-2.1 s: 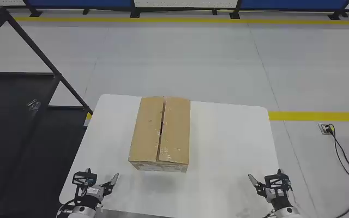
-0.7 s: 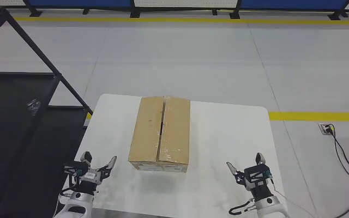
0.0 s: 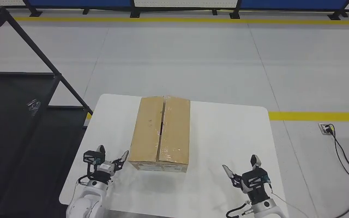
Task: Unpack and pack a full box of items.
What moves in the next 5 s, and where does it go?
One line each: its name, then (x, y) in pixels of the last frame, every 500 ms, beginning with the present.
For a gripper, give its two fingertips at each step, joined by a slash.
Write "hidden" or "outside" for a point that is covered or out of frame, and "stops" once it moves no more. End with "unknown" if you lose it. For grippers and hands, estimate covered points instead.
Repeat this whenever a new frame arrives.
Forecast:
brown cardboard box: (161, 135) (164, 135) (171, 135) (174, 134) (178, 133) (180, 132) (181, 130) stops
robot's left gripper: (98, 146)/(129, 152) (109, 144)/(139, 152) (121, 143)/(150, 153) (131, 142)/(159, 155) (142, 141)/(169, 157) (145, 140)/(172, 157) (156, 140)/(183, 159) (124, 139)/(153, 151) (108, 140)/(139, 149) (100, 138)/(132, 141) (100, 138)/(131, 140)
robot's right gripper: (221, 167)/(254, 156) (223, 168)/(257, 156) (224, 168)/(257, 156) (224, 168)/(256, 156) (226, 170)/(259, 158) (230, 168)/(264, 159) (228, 174)/(262, 162) (202, 179)/(233, 161) (193, 183)/(224, 163) (183, 175)/(216, 161) (181, 168)/(213, 156)

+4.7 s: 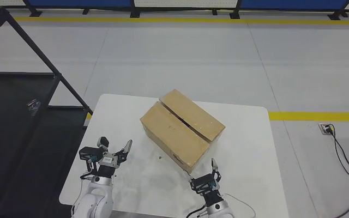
brown cardboard box: (182, 130) (183, 130) (184, 129) (185, 127) (185, 126) (186, 125) stops
robot's left gripper: (100, 138)/(132, 141) (101, 137)/(133, 140) (103, 137)/(134, 139) (102, 137)/(133, 139) (101, 137)/(133, 140) (101, 137)/(133, 139) (103, 136)/(135, 140) (106, 125)/(136, 129) (118, 118)/(146, 125) (124, 120)/(152, 128) (123, 121)/(151, 128)
robot's right gripper: (182, 172)/(214, 159) (185, 166)/(216, 155) (194, 163)/(227, 154) (201, 160)/(233, 152) (205, 156)/(238, 150) (208, 151)/(241, 146) (211, 155)/(245, 147) (207, 174)/(241, 155) (214, 162)/(245, 148) (214, 151)/(244, 140) (217, 140)/(243, 134)

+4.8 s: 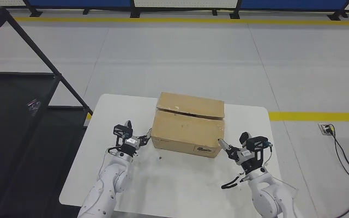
brown cardboard box: (188, 125) (188, 125) (188, 125) (187, 125) (186, 125) (184, 125) (184, 125) (184, 125) (185, 129) (185, 135) (185, 138)
robot's left gripper: (126, 121)/(154, 129) (114, 126)/(143, 131) (111, 132)/(141, 136) (111, 134)/(141, 137) (113, 134)/(143, 138) (114, 136)/(144, 140) (114, 136)/(144, 141) (114, 136)/(144, 140) (113, 137)/(143, 141) (104, 137)/(135, 139) (106, 135)/(136, 138)
robot's right gripper: (217, 140)/(244, 134) (218, 128)/(236, 123) (221, 122)/(234, 119) (219, 126)/(224, 122) (224, 125)/(222, 125) (225, 120)/(218, 126) (218, 128)/(213, 130) (209, 133)/(209, 132) (207, 135)/(207, 134) (207, 141)/(207, 141) (206, 151)/(205, 146)

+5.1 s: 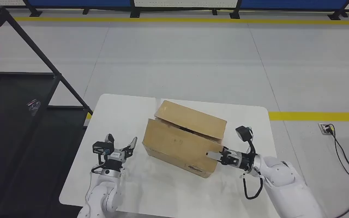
brown cardboard box: (185, 139) (188, 140) (190, 140) stops
robot's left gripper: (106, 135)/(137, 138) (113, 132)/(143, 138) (124, 133)/(152, 144) (130, 137)/(157, 152) (110, 128)/(139, 137) (120, 116)/(147, 129) (128, 112)/(152, 128) (138, 105)/(160, 122) (131, 102)/(157, 115) (119, 105)/(148, 115) (109, 113)/(139, 120)
robot's right gripper: (208, 155)/(206, 145) (246, 156)/(231, 138) (257, 174)/(241, 148) (252, 170)/(236, 145) (255, 172)/(241, 146) (262, 189)/(256, 159) (261, 184)/(255, 158) (273, 186)/(265, 162) (270, 183)/(263, 161) (266, 179)/(258, 157) (262, 178)/(255, 155)

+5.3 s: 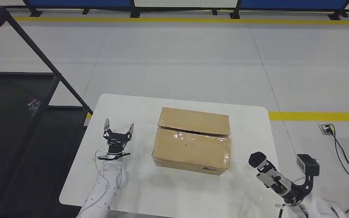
brown cardboard box: (193, 141) (193, 141) (193, 141) (193, 141) (193, 141) (193, 141) (193, 141) (193, 141) (193, 141) (192, 145) (191, 150)
robot's left gripper: (102, 119)/(134, 124) (101, 129)/(132, 134) (106, 134)/(135, 142) (101, 135)/(130, 143) (104, 135)/(132, 145) (107, 138)/(137, 153) (108, 134)/(140, 150) (103, 128)/(134, 144) (107, 127)/(138, 144) (114, 126)/(144, 149) (136, 142)/(154, 175)
robot's right gripper: (260, 177)/(252, 154) (254, 176)/(247, 153) (249, 175)/(243, 151) (247, 173)/(240, 150) (248, 173)/(241, 150) (243, 154)/(244, 141) (242, 151)/(243, 141) (237, 142)/(232, 138) (246, 145)/(229, 139) (240, 183)/(225, 164) (229, 202)/(221, 181)

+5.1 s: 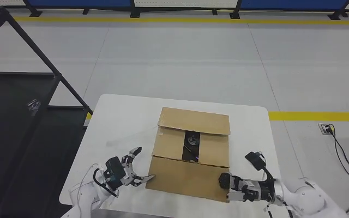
brown cardboard box: (191, 151) (191, 151) (191, 151) (191, 149) (191, 147) (191, 144) stops
robot's left gripper: (137, 144)/(155, 176) (138, 145)/(155, 175) (135, 143)/(155, 172) (136, 143)/(156, 172) (135, 143)/(156, 172) (137, 142)/(158, 171) (141, 141)/(161, 171) (138, 143)/(158, 172) (135, 142)/(155, 170) (116, 135)/(143, 158) (118, 135)/(144, 158)
robot's right gripper: (229, 199)/(220, 178) (243, 155)/(226, 150) (237, 132)/(225, 141) (234, 118)/(222, 132) (223, 93)/(216, 110) (221, 84)/(216, 100) (221, 80)/(217, 98) (216, 84)/(217, 104) (218, 82)/(216, 102) (194, 105)/(196, 118) (181, 117)/(188, 129)

